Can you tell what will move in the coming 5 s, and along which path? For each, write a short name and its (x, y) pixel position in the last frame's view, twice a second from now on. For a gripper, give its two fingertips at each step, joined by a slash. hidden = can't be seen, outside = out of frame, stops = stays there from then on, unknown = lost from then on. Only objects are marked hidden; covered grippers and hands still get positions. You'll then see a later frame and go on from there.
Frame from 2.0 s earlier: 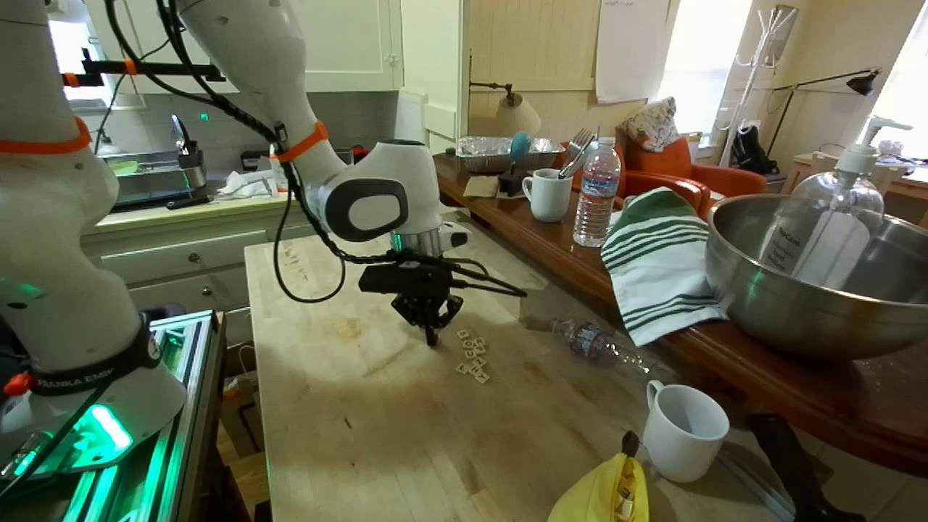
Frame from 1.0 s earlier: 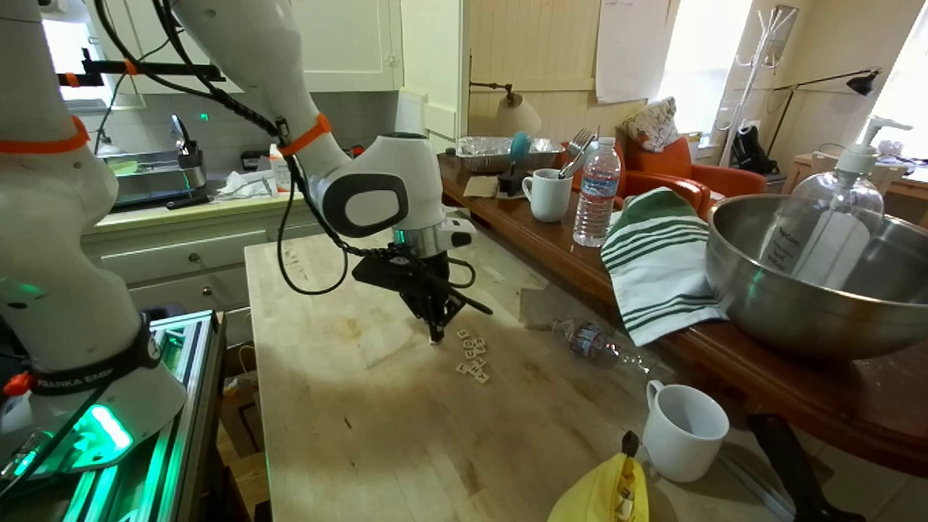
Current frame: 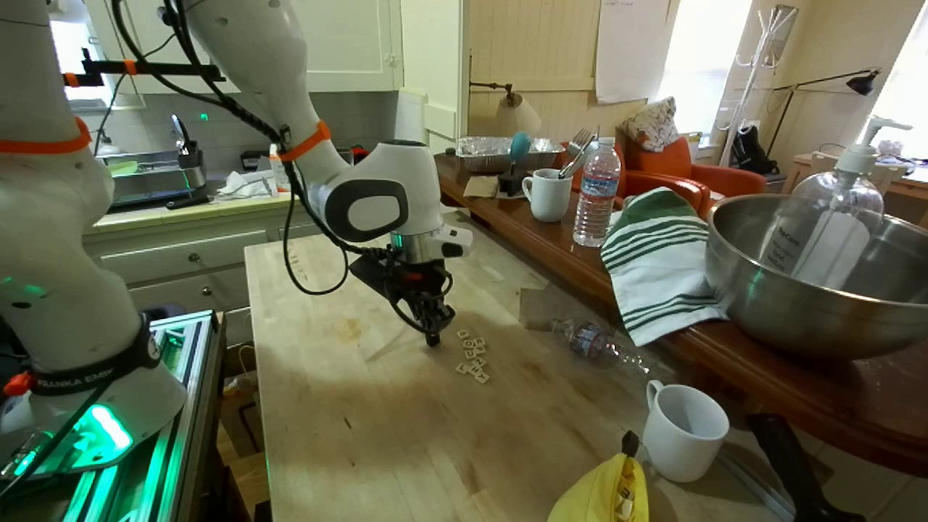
cream letter tile: (434, 342) (436, 340) (438, 339) (441, 337) (444, 335) (448, 334) (448, 331) stops
gripper: (434, 343)/(434, 342) (438, 340)/(437, 340) (442, 337)/(442, 337) (443, 334)/(442, 334) (448, 332)/(448, 332) (452, 330)/(451, 330) stops

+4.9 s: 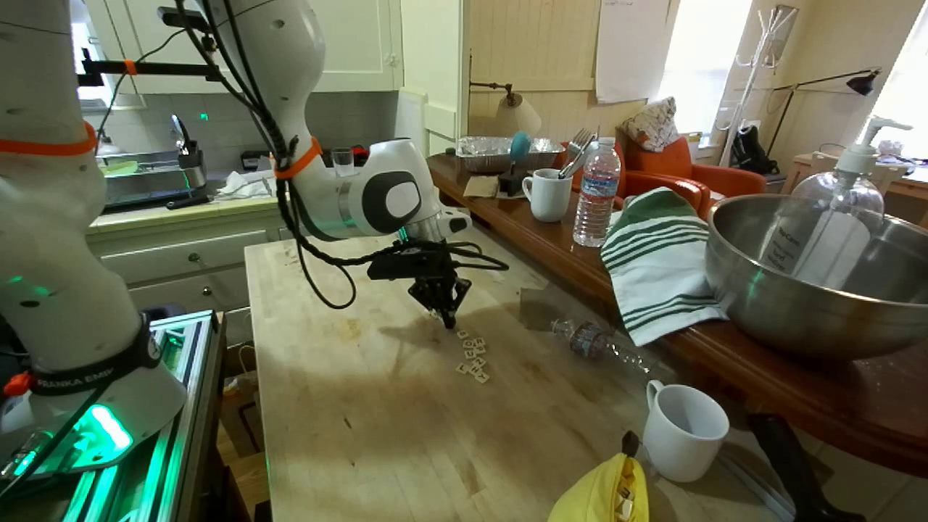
cream letter tile: (463, 334) (463, 334) (463, 334) (463, 334) (463, 334) (463, 334) (466, 340) (473, 351) stops
gripper: (452, 325)/(452, 325) (452, 324)/(452, 324) (452, 323)/(452, 323) (453, 322)/(453, 322) (457, 326)/(457, 326) (462, 333)/(462, 333) (465, 338)/(465, 338) (474, 354)/(474, 354) (470, 332)/(470, 332) (462, 305)/(450, 303) (459, 295)/(432, 285)

